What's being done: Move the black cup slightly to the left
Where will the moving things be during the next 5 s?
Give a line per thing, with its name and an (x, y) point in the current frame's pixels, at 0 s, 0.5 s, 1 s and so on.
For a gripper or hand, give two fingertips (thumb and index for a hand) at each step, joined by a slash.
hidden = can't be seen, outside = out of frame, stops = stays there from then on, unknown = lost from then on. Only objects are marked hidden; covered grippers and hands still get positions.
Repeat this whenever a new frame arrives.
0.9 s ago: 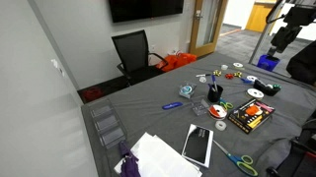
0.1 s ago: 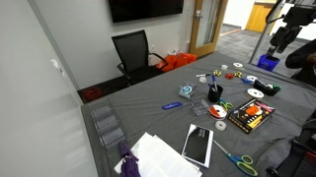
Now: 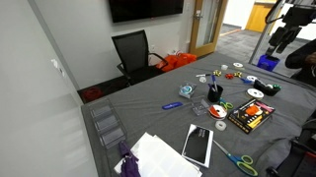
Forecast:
human hand: (312, 56)/(314, 58) (307, 62)/(311, 66) (298, 68)/(300, 72) (300, 61)/(302, 66) (301, 55)/(304, 59) (301, 53)/(304, 58) (300, 58)/(303, 62) (300, 59)/(303, 63) (301, 57)/(305, 62) (303, 56)/(306, 61) (307, 51)/(310, 55)
gripper: (278, 52)/(269, 54) (259, 59)/(244, 60) (244, 70)/(228, 69) (238, 74)/(224, 73) (238, 74)/(223, 74) (235, 82)/(221, 82) (232, 88)/(219, 88) (230, 90)/(217, 90) (224, 92)/(218, 92) stops

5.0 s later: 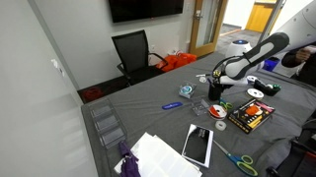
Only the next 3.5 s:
black pen cup: (215, 91) (214, 90) (219, 92) (220, 98) (219, 104) (218, 105) stops
gripper: (222, 91)/(219, 91) (221, 90)/(218, 89) (226, 91)/(223, 91) (228, 97)/(225, 97) (225, 102)/(222, 102) (225, 103)/(222, 103) (231, 101)/(222, 102) (234, 98)/(223, 100)

